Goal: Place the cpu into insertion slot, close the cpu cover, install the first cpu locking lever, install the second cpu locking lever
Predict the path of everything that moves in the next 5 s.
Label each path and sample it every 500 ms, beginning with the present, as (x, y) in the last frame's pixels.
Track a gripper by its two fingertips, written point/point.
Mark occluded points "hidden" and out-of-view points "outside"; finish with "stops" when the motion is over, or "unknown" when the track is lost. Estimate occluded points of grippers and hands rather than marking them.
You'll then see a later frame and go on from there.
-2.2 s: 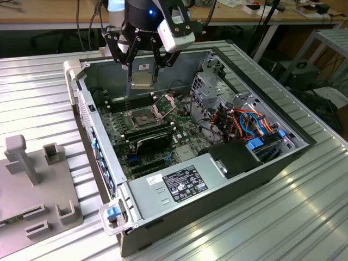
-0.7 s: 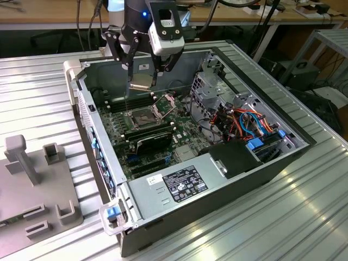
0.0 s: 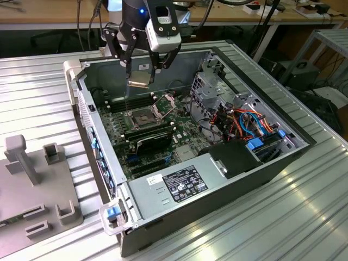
silver square CPU: (140, 79) (139, 79) (138, 79) (138, 81) (137, 82) (137, 82) (137, 82) (137, 82) (139, 83) (140, 85) (141, 87)
gripper: (150, 80)/(130, 76) (149, 79)/(129, 75) (149, 81)/(130, 75) (149, 83)/(130, 76) (148, 86)/(131, 77) (148, 86)/(131, 77) (148, 86)/(131, 78) (148, 86)/(131, 78) (147, 89)/(133, 79) (150, 89)/(136, 79) (151, 92)/(138, 81)

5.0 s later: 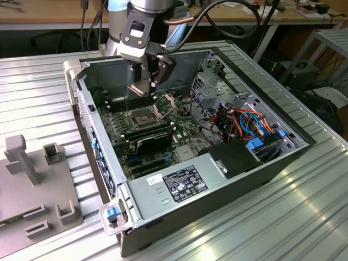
silver square CPU: (141, 87) (141, 87) (141, 87) (141, 88) (141, 88) (141, 88) (141, 89) (141, 90) (142, 91) (142, 93) (143, 94)
gripper: (151, 92)/(138, 81) (150, 93)/(138, 82) (150, 93)/(138, 82) (150, 93)/(138, 82) (150, 93)/(138, 82) (150, 93)/(139, 82) (149, 95)/(139, 83) (149, 95)/(139, 83) (150, 97)/(141, 85) (151, 99)/(142, 87) (151, 100)/(143, 88)

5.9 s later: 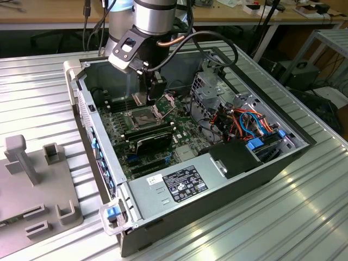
silver square CPU: (144, 97) (144, 97) (144, 97) (144, 98) (144, 98) (144, 99) (144, 100) (144, 102) (145, 103) stops

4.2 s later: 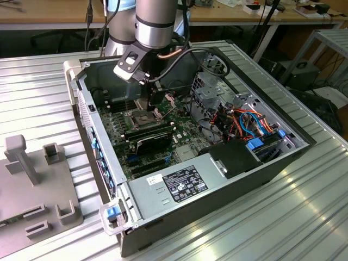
silver square CPU: (146, 103) (146, 104) (147, 104) (147, 104) (147, 104) (146, 106) (146, 108) (146, 110) (145, 111) stops
gripper: (150, 109)/(145, 97) (151, 109)/(146, 97) (152, 109)/(146, 98) (152, 109)/(146, 97) (151, 109)/(146, 97) (151, 109)/(145, 98) (151, 113)/(145, 102) (150, 116)/(144, 105) (150, 117)/(144, 106) (150, 119)/(144, 108) (150, 120)/(144, 109)

